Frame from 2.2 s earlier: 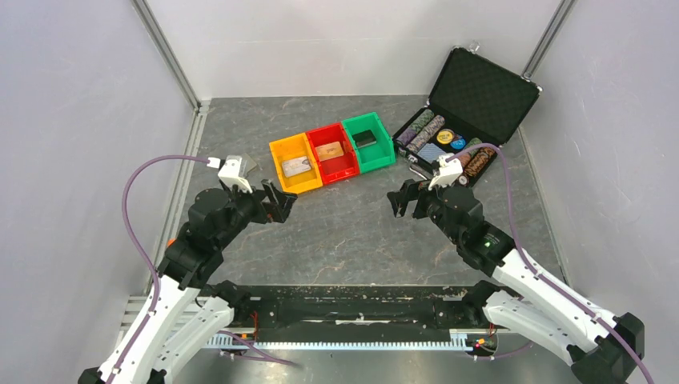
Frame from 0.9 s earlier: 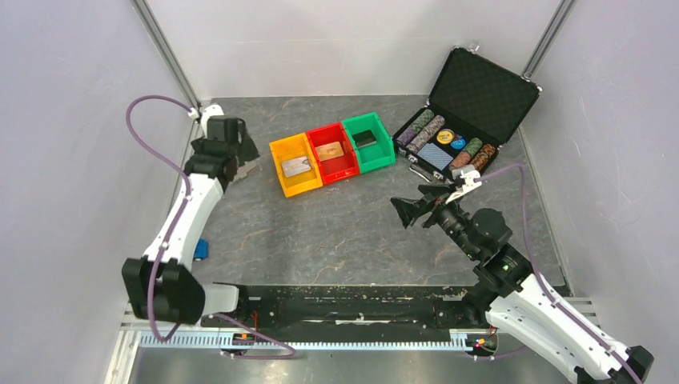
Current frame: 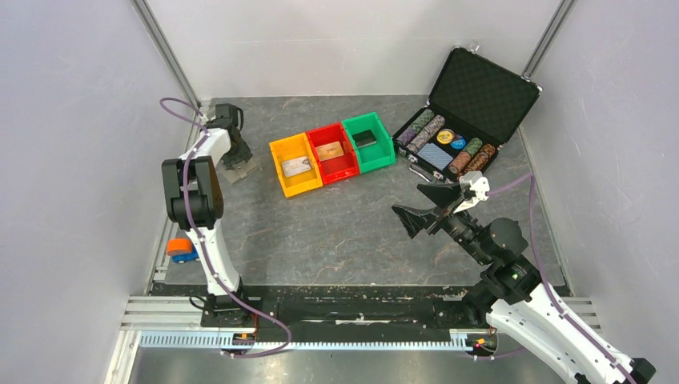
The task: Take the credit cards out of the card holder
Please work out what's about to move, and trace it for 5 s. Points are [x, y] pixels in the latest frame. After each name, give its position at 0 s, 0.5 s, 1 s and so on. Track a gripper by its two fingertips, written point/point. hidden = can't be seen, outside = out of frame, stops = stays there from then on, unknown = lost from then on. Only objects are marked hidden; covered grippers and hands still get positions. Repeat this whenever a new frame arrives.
grey card holder: [241, 170] [241, 170] [242, 181] [245, 196] [289, 207] [336, 231] [344, 233] stops
robot's left gripper: [234, 168]/[245, 162] [236, 171]/[244, 167] [241, 179]/[243, 177] [243, 194]/[244, 193] [294, 212]/[295, 211] [335, 235]/[336, 235] [337, 224]/[350, 223] [319, 225]/[330, 223] [292, 218]/[306, 216] [274, 215]/[291, 214] [274, 215]/[291, 215]
robot's right gripper: [392, 204]/[416, 185] [390, 205]/[413, 187] [393, 207]/[416, 189] [398, 206]/[422, 187] [396, 205]/[420, 188] [391, 213]/[416, 199] [388, 219]/[409, 211] [373, 227]/[383, 225] [342, 235]/[354, 233] [336, 235]/[347, 233] [349, 236]/[349, 236]

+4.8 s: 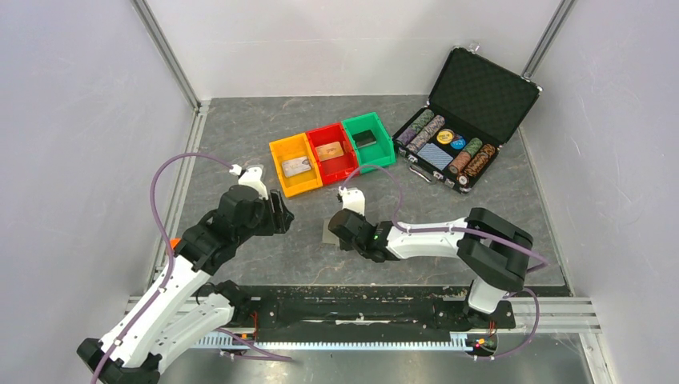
grey card holder: [341, 232] [342, 236] [344, 238] [346, 240] [348, 243] [352, 251] [355, 251] [363, 250] [373, 251] [371, 250] [365, 251]
robot's left gripper: [274, 216]/[292, 215] [274, 215]/[292, 215] [273, 215]/[291, 215] [274, 216]/[292, 215] [294, 232]/[310, 231] [311, 243]/[327, 242] [318, 240]/[333, 239] [322, 242]/[337, 241] [331, 242]/[344, 241] stops
robot's right gripper: [344, 234]/[344, 234] [348, 236]/[354, 234] [342, 235]/[352, 233] [349, 236]/[350, 235] [351, 242]/[351, 241] [348, 232]/[348, 231] [362, 234]/[362, 233] [390, 242]/[391, 242] [405, 240]/[407, 240] [393, 225]/[404, 222] [373, 222]/[385, 219]

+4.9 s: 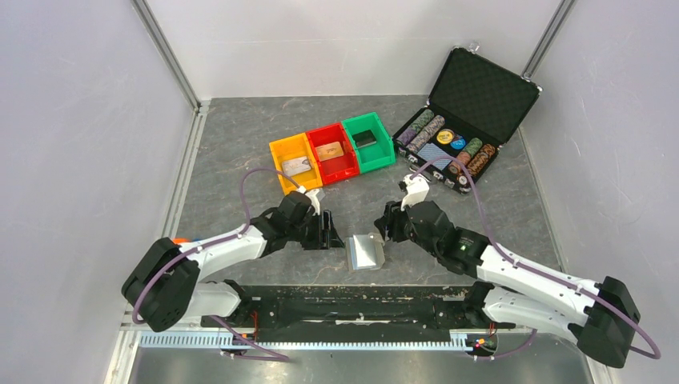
robot's left gripper: [330, 246]/[343, 245] [327, 246]/[340, 246] [326, 245]/[339, 244] [329, 246]/[341, 245] [341, 245]/[352, 244] [342, 248]/[352, 247] [339, 250]/[350, 248] [345, 250]/[354, 248] [354, 249]/[363, 247] [357, 250]/[358, 249] [353, 249]/[354, 248]
robot's right gripper: [376, 221]/[388, 218] [348, 250]/[357, 246] [368, 244]/[380, 239] [385, 247]/[391, 246] [383, 246]/[387, 245] [383, 246]/[386, 245] [382, 246]/[386, 246] [382, 247]/[385, 246] [380, 249]/[383, 248] [380, 250]/[389, 248] [370, 238]/[378, 235]

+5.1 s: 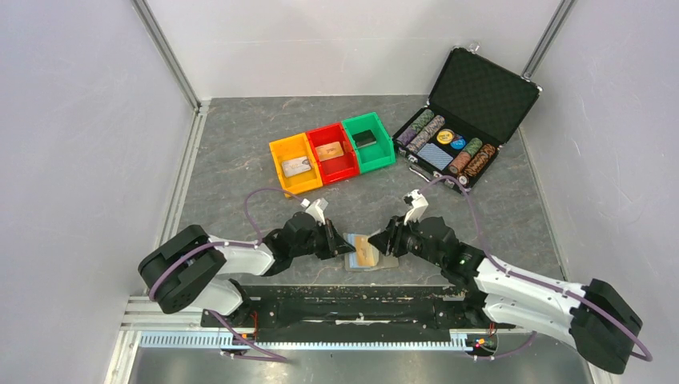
orange credit card: [365, 251] [363, 251] [361, 251] [360, 251] [360, 251] [360, 251] [362, 249] [362, 249] [362, 249] [361, 250] [353, 236]
robot's left gripper: [353, 248]/[354, 248] [348, 248]/[351, 247] [339, 240]/[345, 239] [350, 243]/[351, 243] [348, 250]/[349, 250] [348, 250]/[349, 250] [348, 250]/[349, 250] [345, 250]/[350, 250] [341, 219]/[352, 221] [344, 230]/[353, 236] [354, 244]/[354, 244]
robot's right gripper: [369, 239]/[376, 237] [371, 252]/[376, 251] [370, 255]/[375, 254] [369, 253]/[375, 252] [367, 255]/[373, 254] [366, 255]/[371, 255] [368, 255]/[368, 255] [382, 242]/[382, 242] [375, 235]/[375, 235] [372, 251]/[372, 251] [371, 252]/[371, 252]

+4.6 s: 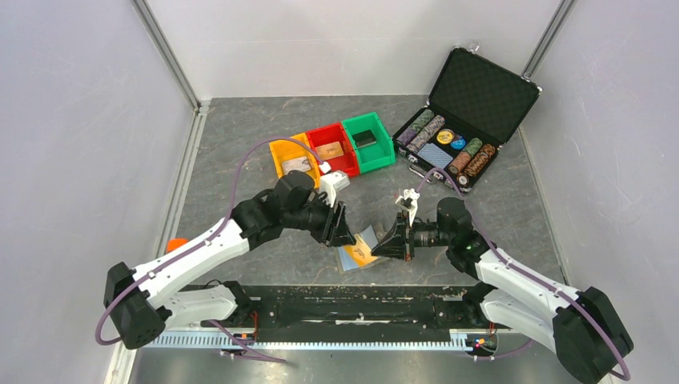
orange credit card: [361, 250] [350, 230] [340, 209] [316, 168] [322, 142] [321, 139] [323, 141] [324, 142] [329, 148] stops
robot's left gripper: [348, 235]/[355, 241] [354, 243]/[354, 243] [335, 201]/[335, 201] [314, 160]/[314, 160] [323, 139]/[323, 139] [320, 135]/[320, 135] [323, 138]/[323, 138] [323, 136]/[323, 136] [323, 139]/[325, 138] [325, 133]/[329, 130] [321, 132]/[327, 129]
robot's right gripper: [372, 252]/[372, 252] [371, 253]/[371, 249] [375, 243]/[386, 223] [380, 242]/[396, 226] [383, 246]/[400, 230] [384, 248]/[402, 231] [385, 246]/[403, 230] [385, 246]/[405, 231] [385, 245]/[405, 230] [384, 245]/[404, 231] [381, 241]/[400, 230]

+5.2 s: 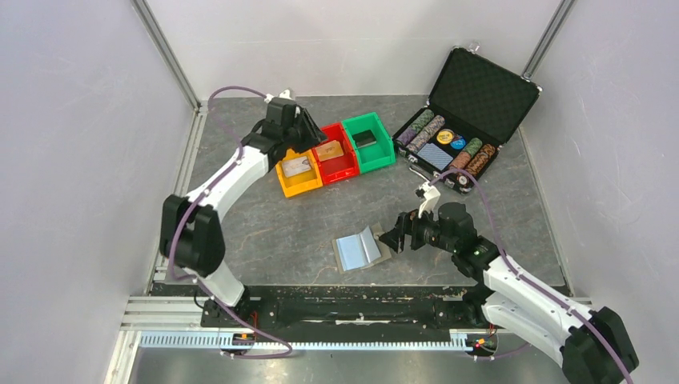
robot's left gripper: [319, 141]/[326, 138] [293, 184]/[316, 179] [268, 210]/[295, 208] [259, 208]/[287, 205] [258, 209]/[286, 206] [259, 209]/[287, 206] [259, 209]/[287, 206] [260, 210]/[287, 207] [260, 210]/[288, 207] [260, 210]/[288, 207] [269, 212]/[295, 211]
robot's right gripper: [380, 237]/[398, 229] [358, 241]/[377, 230] [335, 250]/[357, 236] [340, 259]/[363, 244] [343, 258]/[360, 248] [342, 258]/[356, 250] [343, 255]/[355, 248] [349, 248]/[358, 243] [367, 237]/[378, 233] [384, 233]/[396, 229] [382, 240]/[391, 237]

